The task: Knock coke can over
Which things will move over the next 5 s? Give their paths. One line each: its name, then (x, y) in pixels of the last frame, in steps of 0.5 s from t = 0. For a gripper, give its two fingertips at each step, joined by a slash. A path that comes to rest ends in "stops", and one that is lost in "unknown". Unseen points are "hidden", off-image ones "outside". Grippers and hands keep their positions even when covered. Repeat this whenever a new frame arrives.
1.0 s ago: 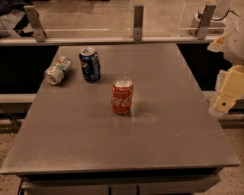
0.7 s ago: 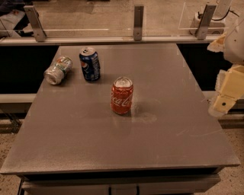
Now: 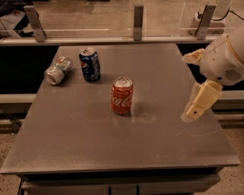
red Coca-Cola can: (122, 96) (122, 96) (122, 96) (122, 96) (122, 96) (122, 96) (122, 96) (119, 96) (111, 98) (109, 93) (114, 91)
robot gripper: (185, 118)/(183, 58) (155, 109)/(160, 55) (130, 102)/(138, 55) (120, 112)/(127, 64) (119, 115)/(125, 67) (121, 114)/(127, 67) (119, 110)/(124, 73) (112, 103)/(118, 81) (103, 102)/(109, 82) (100, 98)/(105, 78) (104, 97)/(108, 78)

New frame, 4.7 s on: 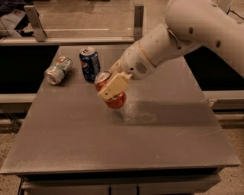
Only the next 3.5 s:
red Coca-Cola can: (111, 90) (115, 92) (117, 98) (117, 104) (116, 102) (112, 111) (109, 119) (106, 125)
robot gripper: (101, 96)/(105, 76) (106, 98)/(109, 79) (110, 106)/(111, 87) (111, 114)/(111, 94) (109, 113)/(110, 93) (110, 116)/(110, 87) (110, 118)/(110, 80) (111, 120)/(111, 76)

